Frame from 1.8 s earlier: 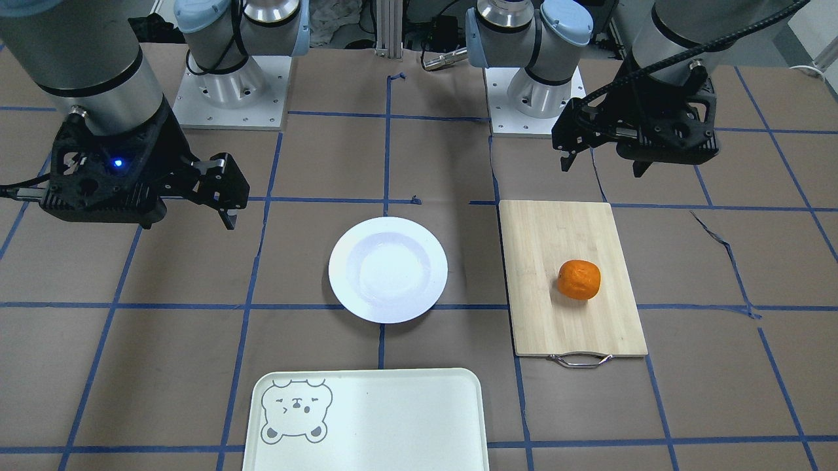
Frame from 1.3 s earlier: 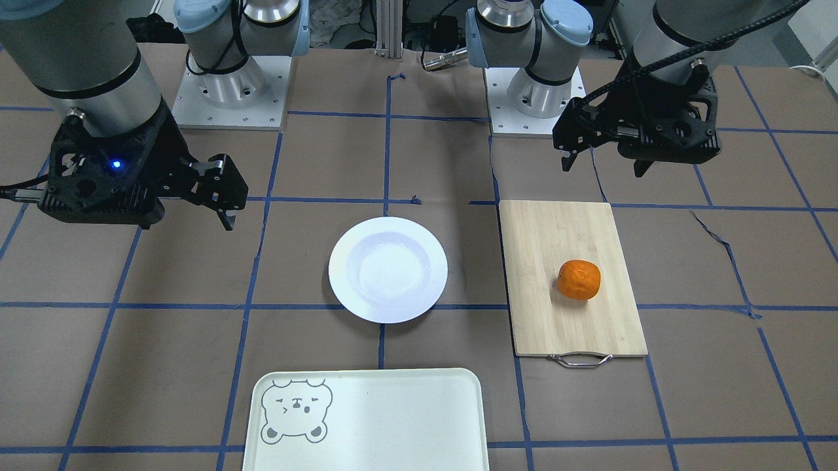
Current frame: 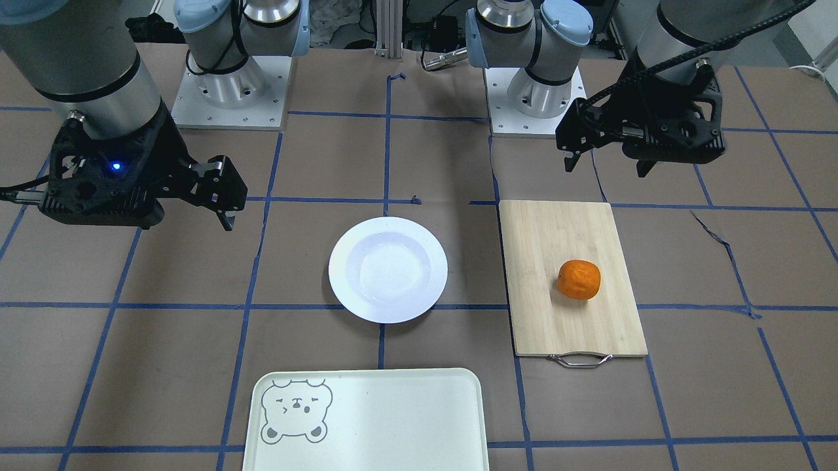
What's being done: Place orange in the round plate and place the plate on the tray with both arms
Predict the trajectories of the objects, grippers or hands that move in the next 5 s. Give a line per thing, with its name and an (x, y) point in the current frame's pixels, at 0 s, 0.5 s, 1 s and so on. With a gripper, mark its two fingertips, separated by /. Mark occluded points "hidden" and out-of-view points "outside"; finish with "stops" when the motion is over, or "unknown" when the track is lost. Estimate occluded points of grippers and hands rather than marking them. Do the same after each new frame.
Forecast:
robot's left gripper: (635, 173)/(573, 168) (635, 173)/(573, 168) (636, 173)/(573, 168) (635, 173)/(573, 168) (635, 173)/(573, 169) (635, 173)/(573, 169) (665, 187)/(606, 188) (667, 227)/(616, 234) (628, 262)/(583, 270) (608, 275)/(564, 275) (599, 286)/(556, 276)

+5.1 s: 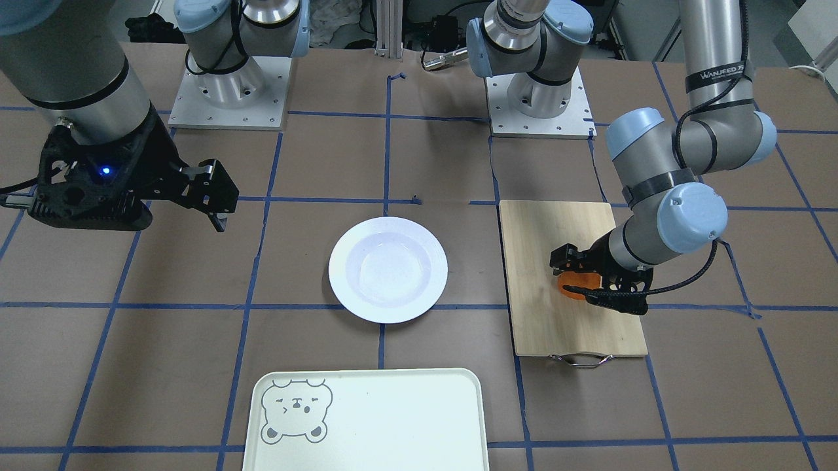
orange: (579, 280) (581, 284) (584, 294) (511, 296) (451, 295) (421, 287) (390, 279) (375, 271) (377, 265) (378, 258) (380, 254)
robot's left gripper: (598, 286)/(555, 276) (589, 290)/(554, 280) (596, 301)/(562, 291) (554, 310)/(516, 304) (465, 297)/(428, 292) (429, 288)/(393, 284) (416, 280)/(380, 277) (424, 275)/(375, 273) (479, 286)/(427, 286) (570, 262)/(516, 262) (611, 237)/(557, 242)
robot's right gripper: (231, 219)/(156, 216) (231, 219)/(156, 216) (232, 220)/(157, 215) (233, 220)/(159, 216) (233, 220)/(158, 217) (233, 220)/(159, 217) (222, 225)/(149, 220) (230, 237)/(163, 232) (273, 256)/(215, 254) (330, 278)/(282, 279) (352, 272)/(310, 273)

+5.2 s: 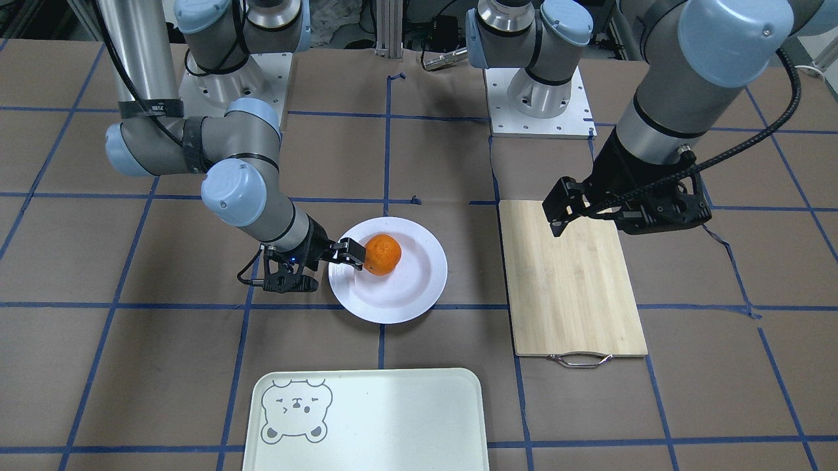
orange: (381, 254) (384, 253) (387, 253) (390, 253) (398, 267) (405, 288) (405, 306) (408, 352) (409, 398) (404, 431) (394, 443)
white round plate: (388, 270) (388, 270) (389, 270) (392, 270) (390, 272) (386, 281) (382, 294) (380, 342) (378, 391) (375, 419) (372, 430)
robot's left gripper: (613, 227)/(559, 233) (621, 215)/(566, 221) (623, 213)/(568, 220) (622, 213)/(567, 220) (622, 213)/(567, 220) (622, 212)/(567, 219) (622, 212)/(567, 219) (622, 212)/(567, 219) (620, 213)/(565, 220) stops
robot's right gripper: (359, 272)/(317, 273) (363, 272)/(322, 272) (363, 270)/(335, 270) (359, 270)/(342, 270) (358, 271)/(345, 269) (355, 274)/(351, 273) (355, 278)/(352, 278) (352, 307)/(350, 307) (352, 382)/(350, 382) (344, 420)/(342, 420) (330, 431)/(322, 430)

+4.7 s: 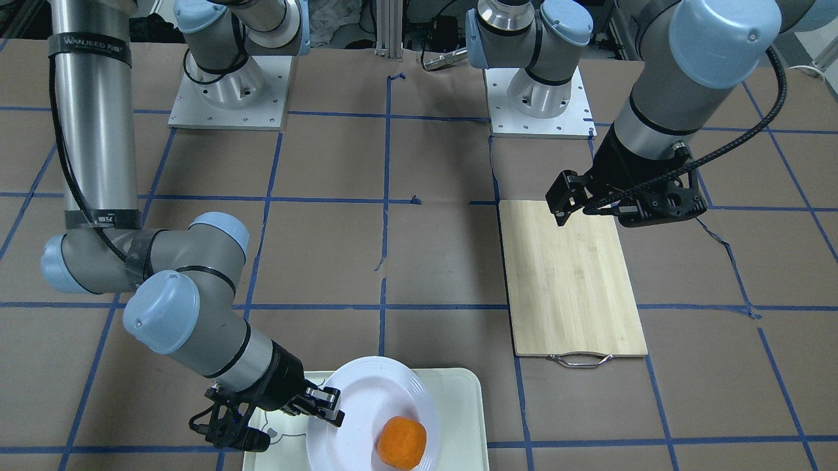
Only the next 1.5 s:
orange: (402, 442) (389, 444) (376, 445) (369, 446)
robot's right gripper: (340, 426)/(338, 426) (323, 437)/(298, 433) (283, 431)/(229, 426) (240, 308)/(171, 302)

